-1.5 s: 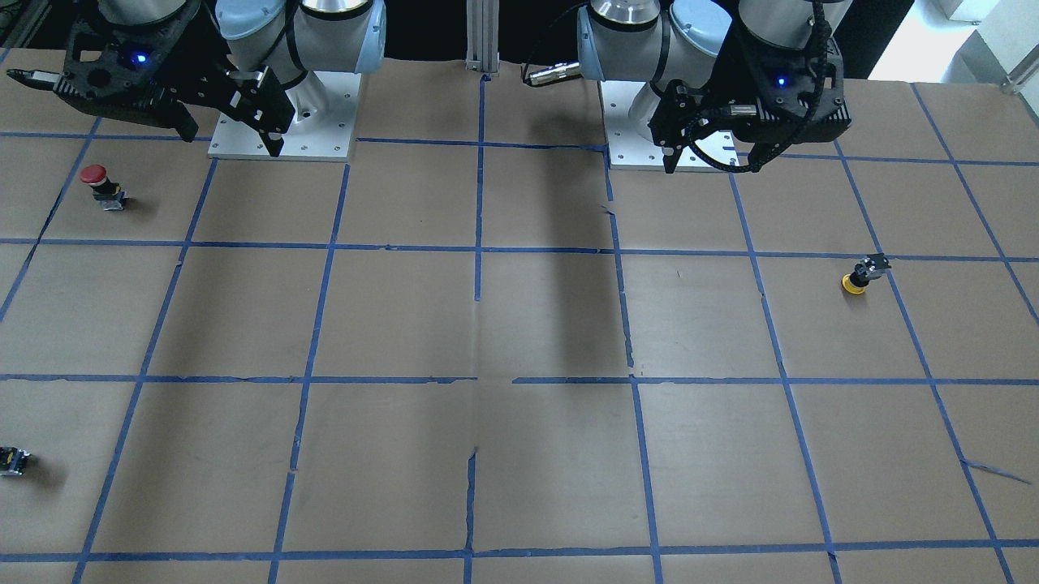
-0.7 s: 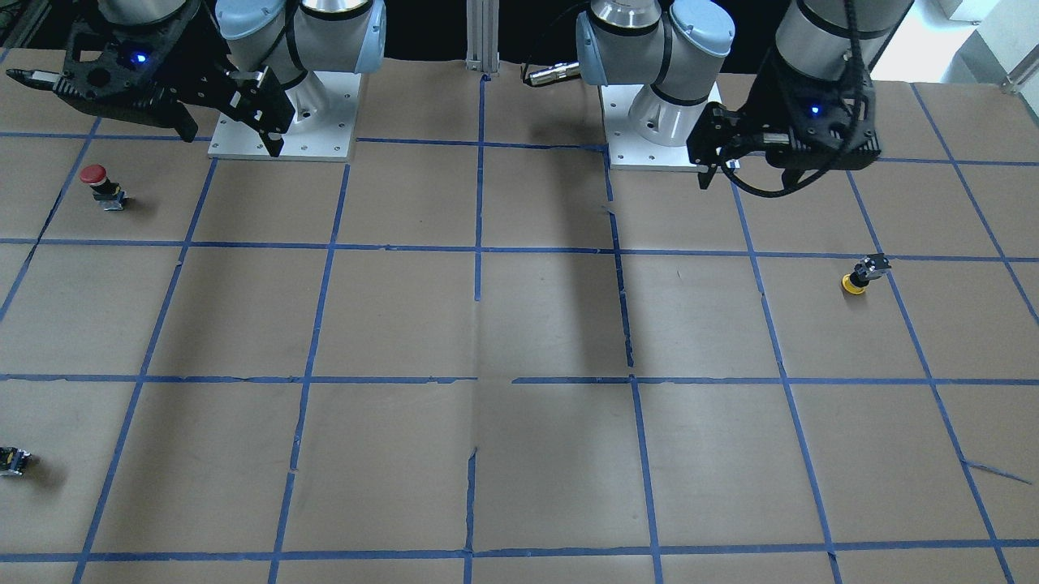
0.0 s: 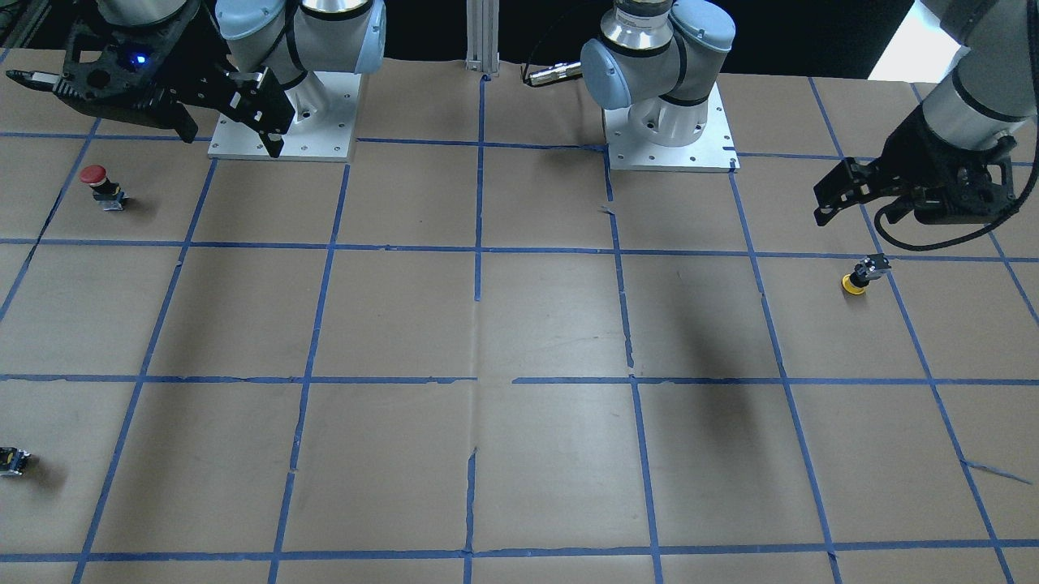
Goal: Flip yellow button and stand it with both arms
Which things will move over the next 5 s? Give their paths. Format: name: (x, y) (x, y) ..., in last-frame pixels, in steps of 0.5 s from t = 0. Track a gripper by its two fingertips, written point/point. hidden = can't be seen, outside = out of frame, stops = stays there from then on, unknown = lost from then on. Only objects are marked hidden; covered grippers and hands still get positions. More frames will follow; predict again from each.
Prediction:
yellow push button: (865, 274) (865, 274) (865, 274) (865, 274) (865, 274) (865, 274) (871, 273) (869, 271) (811, 257) (676, 225) (563, 137)
robot's left gripper: (894, 220)/(833, 224) (916, 230)/(865, 234) (934, 270)/(884, 266) (911, 276)/(862, 270) (898, 271)/(851, 268) (891, 266)/(850, 265) (884, 267)/(857, 267) (887, 267)/(866, 265) (837, 255)/(818, 246) (700, 229)/(685, 209) (539, 134)/(529, 101)
robot's right gripper: (275, 151)/(196, 137) (275, 151)/(196, 137) (275, 151)/(196, 137) (276, 151)/(197, 137) (277, 152)/(199, 138) (278, 152)/(199, 138) (274, 151)/(196, 138) (271, 139)/(192, 126) (271, 142)/(194, 128) (294, 134)/(243, 112) (333, 141)/(313, 102)

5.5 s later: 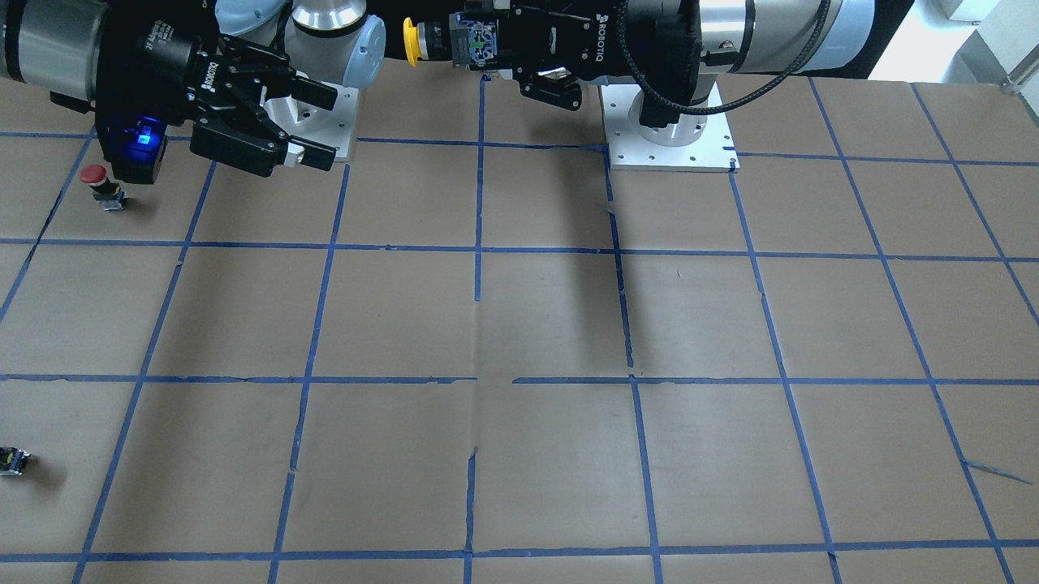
yellow push button: (450, 42) (445, 42) (444, 25) (443, 21) (443, 21) (443, 21) (442, 21) (438, 23) (409, 36) (379, 50) (327, 75)
robot's left gripper: (469, 63)/(464, 21) (461, 62)/(459, 19) (460, 45)/outside (460, 38)/outside (460, 41)/outside (460, 41)/outside (460, 40)/outside (460, 39)/outside (464, 46)/outside (479, 67)/outside (482, 54)/outside
robot's right gripper: (336, 156)/(338, 99) (335, 110)/(344, 51) (362, 61)/(370, 7) (388, 46)/outside (390, 40)/outside (397, 45)/outside (416, 41)/outside (425, 31)/(428, 4) (424, 32)/(426, 5) (386, 52)/(390, 25) (307, 104)/(306, 84)

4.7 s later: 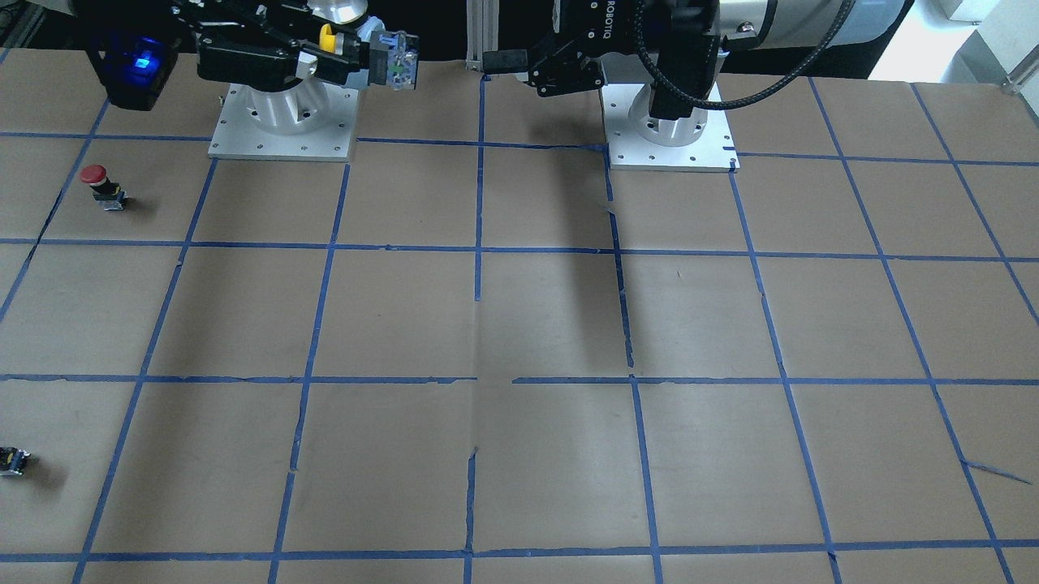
yellow push button: (369, 55) (303, 86) (237, 119) (167, 173) (96, 226) (48, 270) (47, 291) (53, 303) (61, 310) stops
robot's left gripper: (481, 64)/outside (482, 47)/outside (496, 76)/outside (519, 129)/(468, 71) (647, 165)/(578, 155) (719, 175)/(642, 177) (740, 181)/(661, 174) (766, 178)/(684, 169) (793, 149)/(706, 144) (801, 175)/(713, 174) (804, 216)/(714, 215)
robot's right gripper: (349, 72)/(354, 47) (288, 113)/(281, 96) (211, 126)/(186, 124) (134, 179)/(103, 188) (85, 230)/(56, 247) (53, 267)/(29, 288) (49, 283)/(30, 306) (61, 291)/(45, 314) (64, 291)/(48, 315) (65, 276)/(31, 325) (21, 257)/outside

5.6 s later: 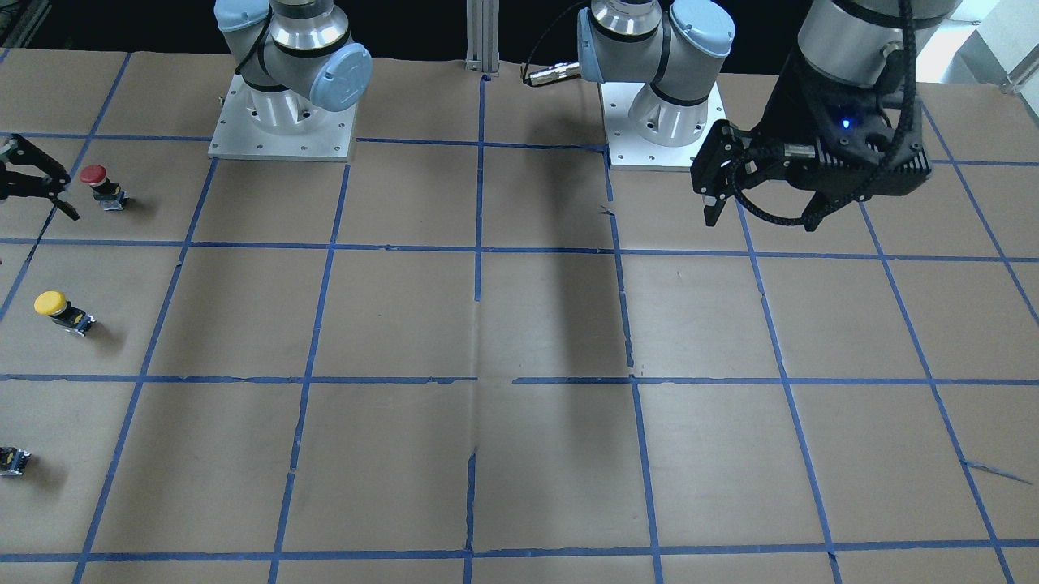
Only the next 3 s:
robot's left gripper: (805, 221)/(715, 217) (807, 250)/(717, 248) (796, 248)/(709, 246) (763, 219)/(680, 212) (774, 194)/(691, 188) (774, 204)/(689, 197) (765, 208)/(683, 203)
robot's right gripper: (73, 220)/(1, 262) (183, 206)/(109, 236) (249, 171)/(173, 189) (267, 128)/(187, 131) (293, 127)/(216, 120) (292, 135)/(216, 127) (291, 136)/(215, 128)

